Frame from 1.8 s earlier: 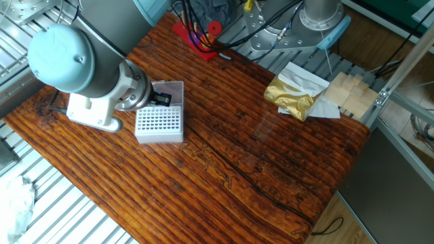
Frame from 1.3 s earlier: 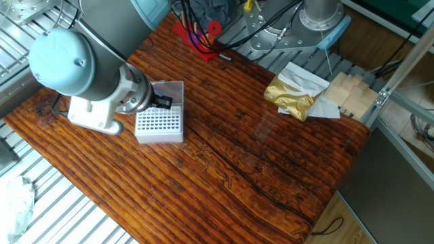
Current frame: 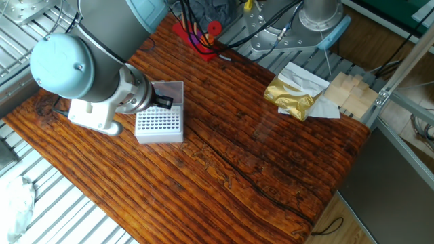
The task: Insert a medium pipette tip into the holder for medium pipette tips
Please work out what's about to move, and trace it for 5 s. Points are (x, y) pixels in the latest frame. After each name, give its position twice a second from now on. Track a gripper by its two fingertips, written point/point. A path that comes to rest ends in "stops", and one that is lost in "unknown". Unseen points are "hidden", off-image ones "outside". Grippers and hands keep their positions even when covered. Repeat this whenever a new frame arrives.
gripper: (156, 101)/(156, 101) (155, 103)/(155, 103) (156, 104)/(156, 104) (156, 107)/(155, 107) (156, 109)/(155, 109) (155, 113)/(155, 113) (155, 116)/(146, 114) (151, 111)/(137, 109) (156, 112)/(138, 109) (155, 111)/(135, 109) (148, 122)/(128, 120)

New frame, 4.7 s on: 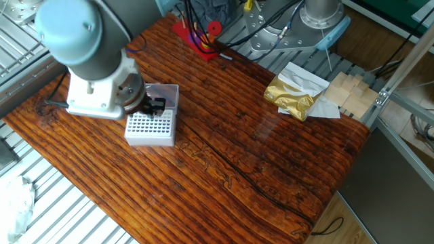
gripper: (152, 115)/(133, 113) (147, 125)/(127, 122) (147, 130)/(128, 128) (144, 127)/(138, 126) (140, 126)/(140, 126) (133, 138)/(132, 138) (135, 146)/(135, 146) (138, 149)/(138, 149) (137, 150)/(137, 150) (128, 154)/(128, 153) (123, 158)/(123, 158)

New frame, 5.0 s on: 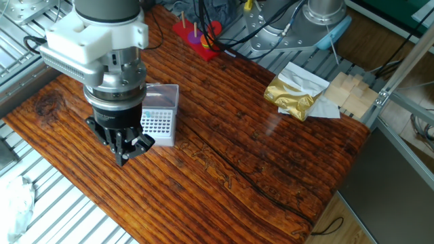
gripper: (123, 159)/(123, 159) (123, 162)/(122, 162) (123, 156)/(122, 156) (123, 154)/(123, 154) (125, 155)/(124, 155) (125, 155)/(124, 155) (126, 156)/(126, 156) (130, 159)/(129, 158) (144, 156)/(144, 155) (167, 144)/(167, 144) (169, 132)/(169, 132)

